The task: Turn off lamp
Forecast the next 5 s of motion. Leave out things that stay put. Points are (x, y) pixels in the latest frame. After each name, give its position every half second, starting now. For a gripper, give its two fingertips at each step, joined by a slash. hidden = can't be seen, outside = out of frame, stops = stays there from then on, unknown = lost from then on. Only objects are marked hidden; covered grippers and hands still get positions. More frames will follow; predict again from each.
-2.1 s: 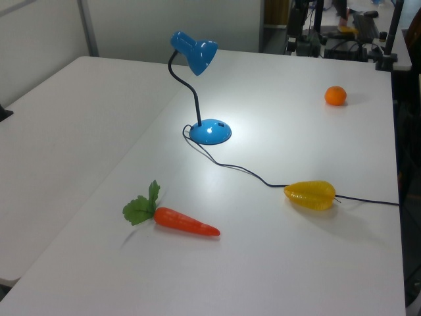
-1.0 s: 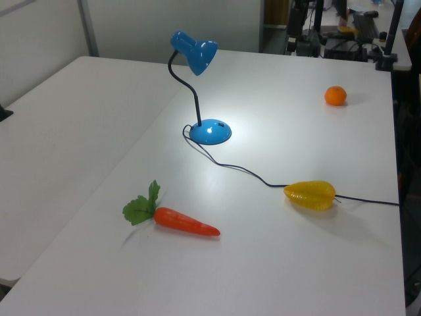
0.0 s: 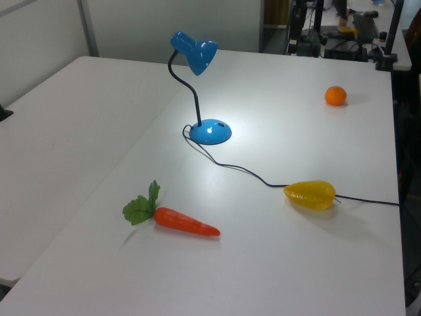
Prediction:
gripper: (293, 46)/(291, 52) (290, 50)/(290, 50) (285, 53)/(285, 53) (287, 64)/(287, 64) (284, 87)/(284, 87) (280, 104)/(280, 104) (260, 111)/(260, 111) (244, 114)/(244, 115) (231, 113)/(231, 113) (223, 116)/(223, 116) (223, 119)/(223, 119)

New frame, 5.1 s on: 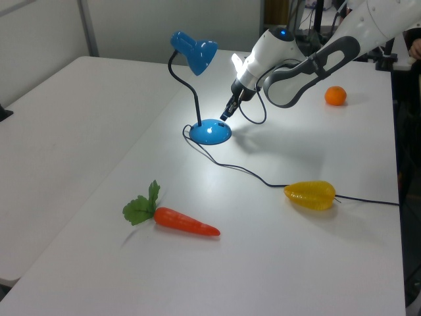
gripper: (223, 119)/(223, 119) (223, 120)/(223, 120) (224, 123)/(224, 123) (224, 123)/(224, 123) (224, 124)/(224, 124) (225, 124)/(225, 124) (224, 124)/(224, 124) (223, 122)/(223, 122) (225, 127)/(225, 127) (227, 129)/(227, 129) (233, 132)/(232, 132)

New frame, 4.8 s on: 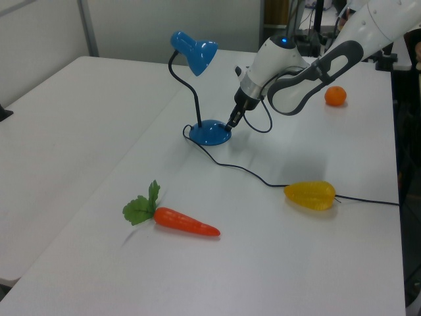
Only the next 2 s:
gripper: (227, 129)/(227, 130) (249, 130)/(249, 131) (287, 92)/(283, 103) (312, 47)/(302, 59) (304, 45)/(295, 57)

